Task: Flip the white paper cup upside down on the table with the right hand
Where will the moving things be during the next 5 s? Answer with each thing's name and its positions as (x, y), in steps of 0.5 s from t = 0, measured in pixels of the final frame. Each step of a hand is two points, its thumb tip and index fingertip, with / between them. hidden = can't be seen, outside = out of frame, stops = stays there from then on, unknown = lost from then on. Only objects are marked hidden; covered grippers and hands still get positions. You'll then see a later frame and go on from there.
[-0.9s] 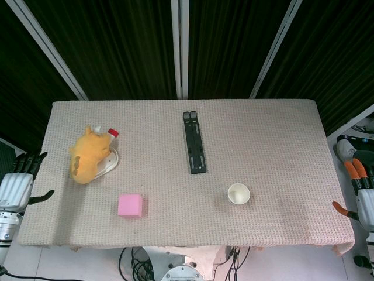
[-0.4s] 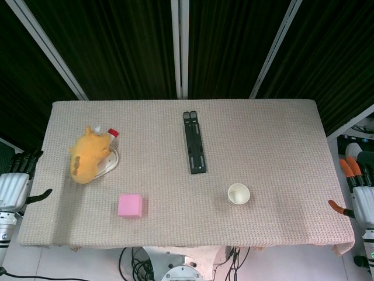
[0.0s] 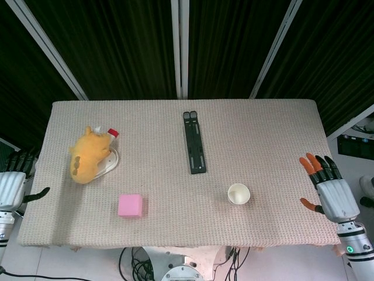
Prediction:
left robot hand: (49, 188)/(35, 150) (46, 187)/(30, 149) (44, 186)/(28, 148) stops
right robot hand: (301, 199)/(300, 159) (255, 209)/(231, 177) (241, 207)/(218, 181) (236, 205)/(216, 186) (239, 201)/(225, 186) (234, 196)/(228, 180) (234, 197)/(231, 169) (239, 202)/(227, 166) (235, 204)/(213, 180) (233, 204)/(211, 187) (233, 203)/(216, 191)

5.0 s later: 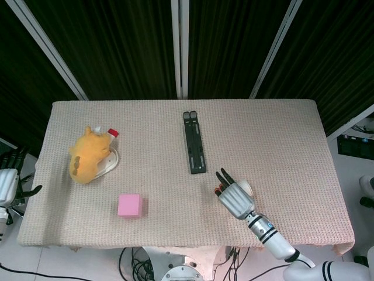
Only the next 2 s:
white paper cup: (239, 191) (231, 188) (230, 184) (232, 189) (234, 192)
right robot hand: (233, 203)/(216, 191) (226, 198)/(217, 182) (229, 188)/(230, 173) (233, 194)/(233, 177) (235, 198)/(234, 180)

